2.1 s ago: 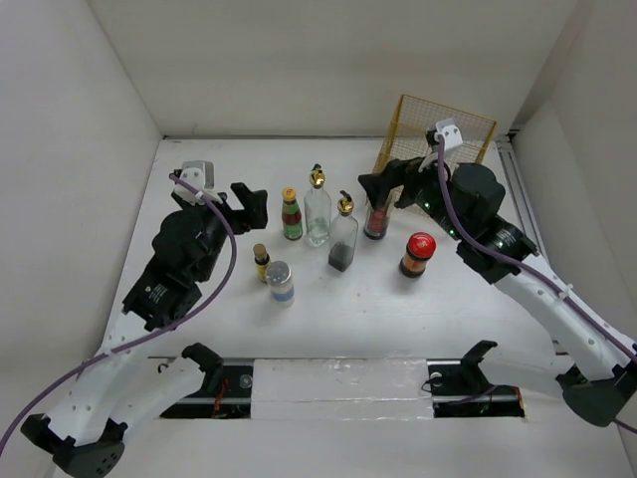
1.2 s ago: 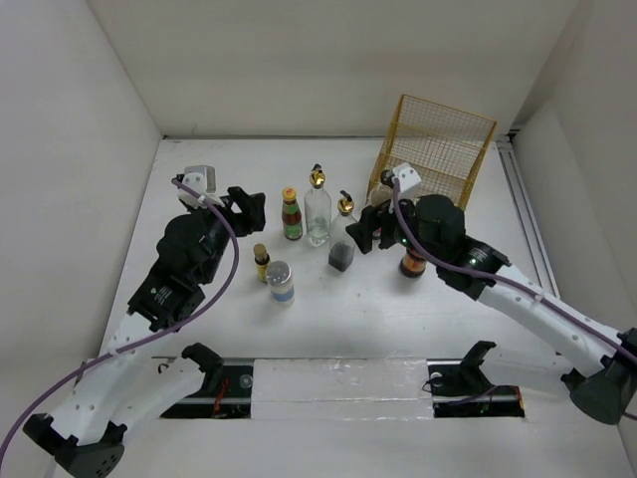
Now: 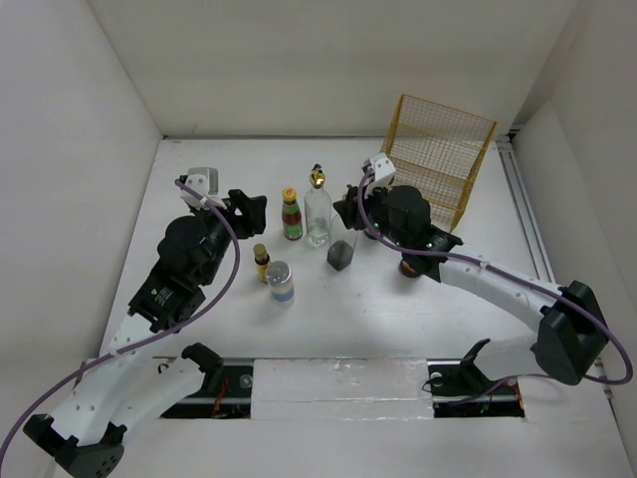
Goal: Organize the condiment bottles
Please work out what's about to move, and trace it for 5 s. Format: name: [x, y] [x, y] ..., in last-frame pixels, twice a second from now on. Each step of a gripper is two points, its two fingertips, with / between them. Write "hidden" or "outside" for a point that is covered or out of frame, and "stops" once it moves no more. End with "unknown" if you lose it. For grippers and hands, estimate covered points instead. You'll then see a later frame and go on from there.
gold-spout glass bottle with dark contents: [343, 233] [361, 203] [390, 112] [399, 80] [416, 82] [430, 87] [422, 124] [416, 130] stops
robot's right gripper: [334, 203]/[345, 197] [350, 155]/[362, 149] [389, 28]/[405, 28] [414, 9]/[428, 13] [451, 7]/[465, 13] [459, 19]/[473, 26] [434, 71]/[447, 75] [425, 83]/[437, 87] [424, 50]/[458, 58] [337, 172]/[355, 154] [308, 207]/[325, 189]

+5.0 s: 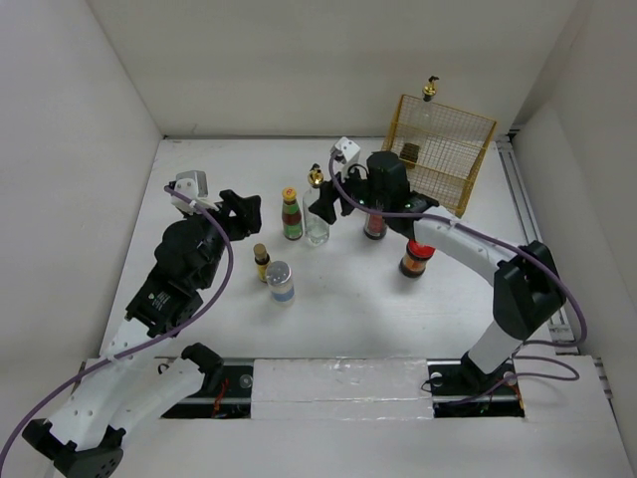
clear gold-spout glass bottle: [316, 209] [316, 209] [319, 190] [344, 141] [463, 64] [461, 94] [454, 104] [447, 137] stops
robot's right gripper: [308, 208]/[326, 190] [304, 189]/[320, 179] [305, 178]/[314, 174] [342, 92]/[356, 89] [493, 12]/[508, 17] [480, 43]/[493, 46] [472, 50]/[485, 52] [454, 102]/[465, 104] [447, 105]/[468, 111] [456, 85]/[479, 92] [372, 182]/[400, 175]

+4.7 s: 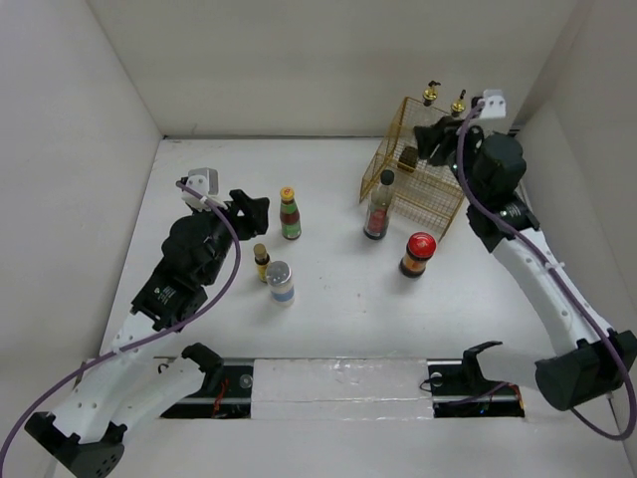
black-capped bottle with red label: [379, 207] [379, 206] [378, 205] [391, 191] [461, 146] [489, 120] [485, 121] [484, 122] [482, 124] hidden hidden
robot's right gripper: [415, 126]/[431, 125] [366, 193]/[391, 188] [368, 183]/[384, 180] [376, 170]/[389, 168] [491, 92]/[506, 97] [510, 74]/[524, 79] [506, 70]/[520, 75] [510, 67]/[524, 72] [506, 66]/[520, 70] stops

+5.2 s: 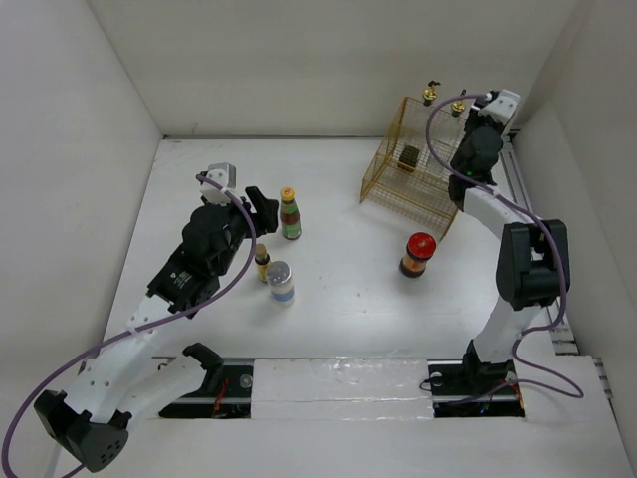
yellow-capped sauce bottle with green label: [290, 214] [290, 214] [290, 214] [290, 214] [289, 215] [293, 214] [338, 184] [382, 154] [408, 140] [401, 155] [399, 164]
robot's left gripper: [250, 202]/[276, 200] [248, 201]/[273, 200] [247, 201]/[273, 200] [231, 199]/[259, 195] [234, 199]/[261, 195] [234, 199]/[261, 195] [236, 199]/[263, 196] [238, 200]/[265, 196] stops
robot's right gripper: [490, 100]/[502, 105] [477, 128]/[493, 135] [488, 91]/[507, 97] [306, 205]/[326, 190] [281, 204]/[300, 188] [279, 207]/[289, 199] [384, 117]/[398, 116] [410, 113]/[425, 114] [407, 110]/[422, 111] [393, 138]/[407, 139] [391, 136]/[417, 138]

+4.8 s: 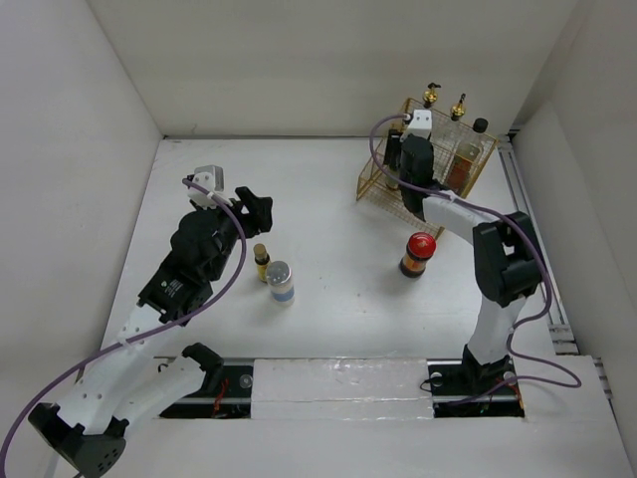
red-lidded jar: [417, 255] [417, 255] [417, 255] [417, 255] [416, 236] [424, 164] [446, 162] [437, 177] [434, 179] [430, 181] [429, 181]
robot's left gripper: [242, 200]/[269, 197] [243, 201]/[270, 198] [249, 202]/[280, 201] [249, 203]/[280, 203] [250, 204]/[281, 203] [251, 204]/[282, 203] [252, 204]/[282, 203] [252, 204]/[282, 203] [251, 204]/[282, 203] [250, 203]/[281, 202] [228, 201]/[259, 195]
robot's right gripper: [392, 143]/[411, 143] [398, 119]/[431, 123] [416, 222]/[452, 228] [406, 252]/[441, 255] [406, 244]/[433, 245] [427, 147]/[455, 154] [447, 145]/[473, 154] [435, 163]/[460, 169] [427, 167]/[453, 173] [423, 134]/[438, 137] [279, 260]/[298, 233]

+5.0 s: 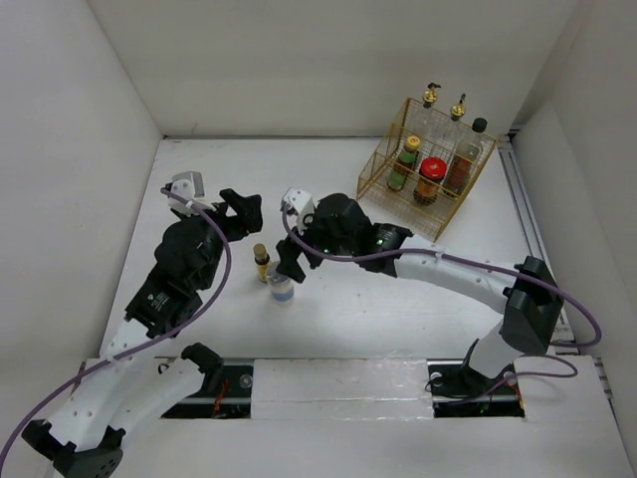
silver-lidded shaker with blue label: [280, 283] [280, 283] [317, 231] [368, 178] [388, 167] [386, 175] stops
small yellow-label bottle: [263, 263] [263, 263] [263, 263] [263, 263] [263, 263] [263, 263] [263, 263] [263, 263] [263, 263] [286, 252] [402, 189]
robot's left gripper: [225, 201]/[257, 195] [193, 205]/[223, 190] [205, 204]/[235, 192] [212, 203]/[242, 193] [216, 202]/[247, 193] [218, 202]/[248, 193] [219, 202]/[250, 193] [199, 205]/[229, 192] [199, 205]/[229, 192] [206, 205]/[237, 193] [230, 204]/[265, 198]
robot's right gripper: [277, 266]/[296, 239] [269, 291]/[285, 262] [292, 260]/[307, 242] [371, 164]/[395, 161] [382, 153]/[405, 152] [377, 166]/[398, 165] [375, 157]/[405, 156] [268, 244]/[284, 221] [251, 260]/[262, 242] [279, 233]/[286, 225] [420, 158]/[432, 159]

